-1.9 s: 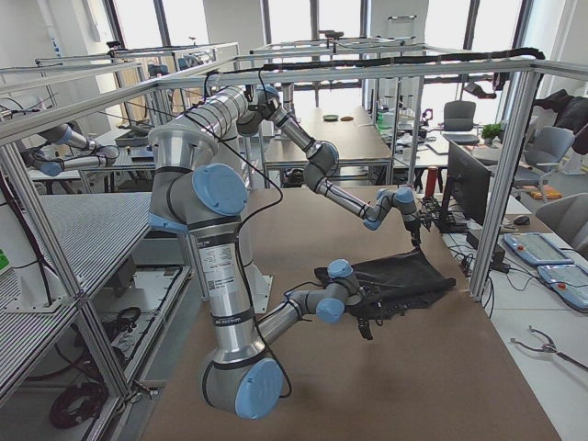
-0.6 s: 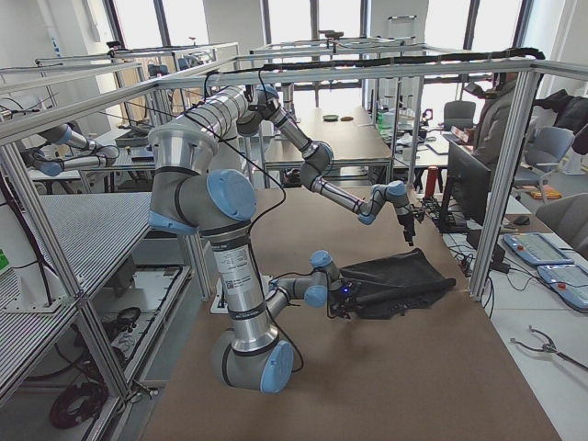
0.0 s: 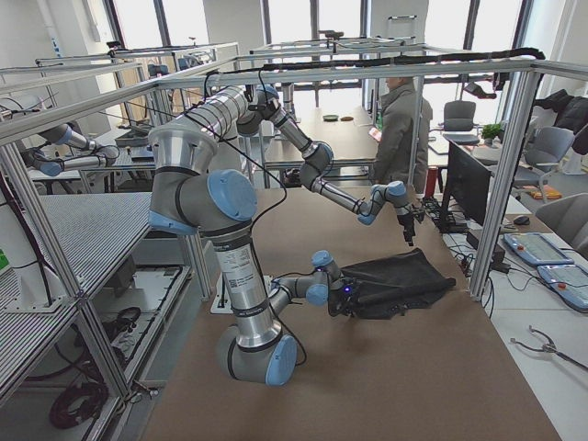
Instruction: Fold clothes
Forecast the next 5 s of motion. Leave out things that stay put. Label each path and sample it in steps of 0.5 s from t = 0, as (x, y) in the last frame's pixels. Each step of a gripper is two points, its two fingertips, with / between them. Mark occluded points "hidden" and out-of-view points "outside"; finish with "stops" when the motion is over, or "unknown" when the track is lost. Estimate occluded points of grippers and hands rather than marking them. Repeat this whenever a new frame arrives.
black T-shirt: (392, 284) (392, 284) (391, 284) (382, 289) (372, 293) (362, 298) (362, 298) stops
left gripper: (356, 317)/(349, 314) (357, 316)/(352, 314) (356, 315)/(353, 313) (342, 316)/(340, 314) (328, 317)/(326, 315) (315, 318)/(312, 316) (331, 313)/(326, 310) (342, 315)/(338, 312) (351, 319)/(349, 316) (358, 327)/(356, 324) (360, 333)/(358, 330)

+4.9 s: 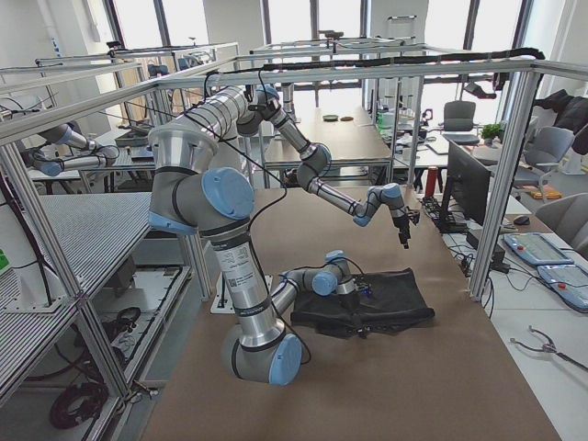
left gripper: (363, 335)/(361, 333) (347, 323)/(345, 320) (331, 311)/(329, 307) (316, 301)/(314, 296) (310, 305)/(309, 300) (304, 309)/(303, 303) (300, 312)/(299, 306) (300, 313)/(299, 308) (300, 314)/(299, 310) stops

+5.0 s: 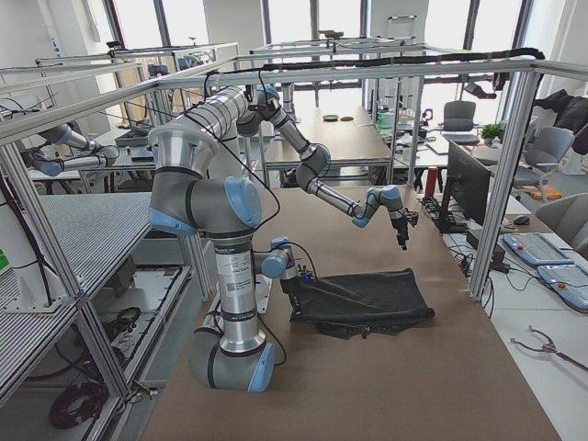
left gripper: (299, 316)/(298, 313) (299, 320)/(298, 317) (304, 324)/(302, 319) (317, 325)/(315, 320) (331, 327)/(328, 321) (345, 334)/(342, 330) (338, 330)/(336, 325) (330, 325)/(329, 321) (329, 326)/(328, 323) (333, 333)/(332, 329) (337, 339)/(335, 336)

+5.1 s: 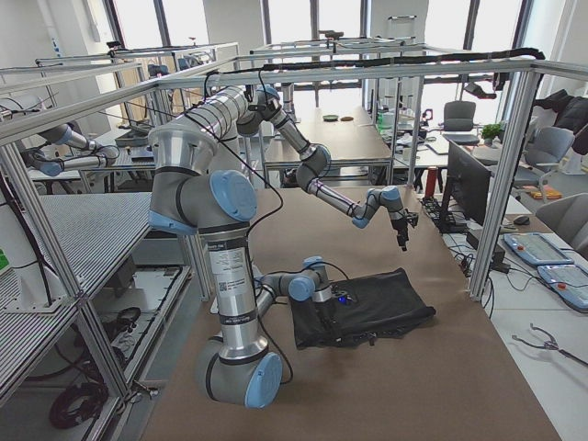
left gripper: (338, 341)/(336, 338) (342, 338)/(340, 335) (346, 336)/(344, 332) (350, 334)/(348, 329) (362, 339)/(361, 335) (375, 334)/(372, 330) (386, 324)/(383, 320) (399, 332)/(397, 327) (412, 340)/(411, 334) (424, 348)/(424, 341) (418, 349)/(419, 343)
right gripper: (403, 251)/(406, 248) (403, 251)/(406, 248) (403, 251)/(406, 248) (402, 251)/(405, 248) (402, 251)/(405, 248) (402, 251)/(405, 248) (402, 251)/(405, 248) (399, 252)/(402, 250) (396, 253)/(399, 251) (393, 254)/(396, 253) (371, 267)/(373, 265)

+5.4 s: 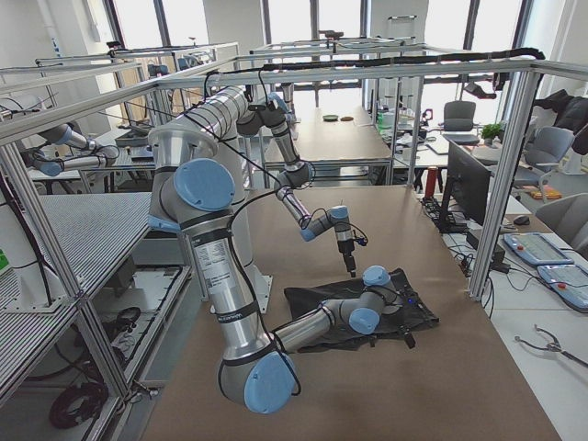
black T-shirt: (359, 311) (359, 308) (359, 306) (359, 304) (361, 300) (362, 295) stops
left gripper: (412, 348)/(413, 344) (412, 349)/(413, 344) (412, 349)/(413, 344) (412, 349)/(413, 344) (404, 344)/(403, 341) (395, 339)/(392, 337) (368, 329)/(363, 327) (334, 318)/(329, 315) (325, 314)/(320, 310) stops
right gripper: (352, 277)/(355, 276) (349, 276)/(352, 274) (347, 275)/(349, 273) (345, 273)/(347, 272) (346, 266)/(348, 264) (348, 258)/(350, 255) (334, 258)/(338, 256) (315, 261)/(321, 260) (306, 260)/(312, 259) (302, 259)/(308, 258) (301, 260)/(307, 259)

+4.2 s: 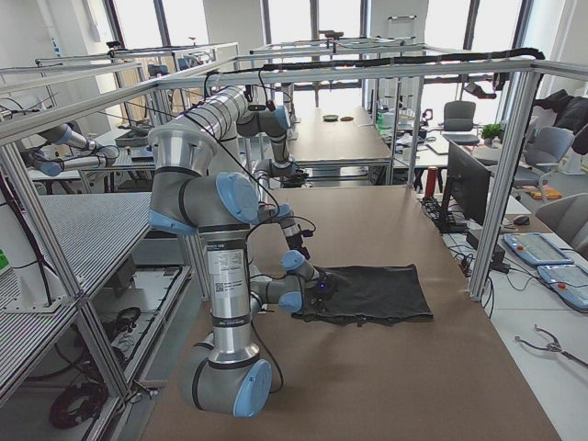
black T-shirt: (363, 294) (363, 294) (363, 294) (363, 294) (363, 294) (363, 294) (363, 294) (363, 294) (362, 294) (357, 295) (351, 295)
left gripper: (324, 312)/(319, 309) (323, 312)/(318, 309) (322, 312)/(317, 309) (309, 319)/(305, 315) (307, 320)/(303, 317) (306, 321)/(302, 317) (306, 321)/(302, 317) (306, 317)/(302, 315) (306, 313)/(303, 311) (306, 301)/(304, 300) (306, 290)/(304, 288)
right gripper: (303, 259)/(309, 258) (302, 260)/(307, 259) (301, 260)/(306, 259) (300, 265)/(305, 264) (300, 266)/(304, 265) (300, 267)/(304, 266) (300, 267)/(303, 266) (300, 267)/(303, 266) (301, 266)/(303, 265) (303, 255)/(306, 254) (306, 245)/(308, 244)

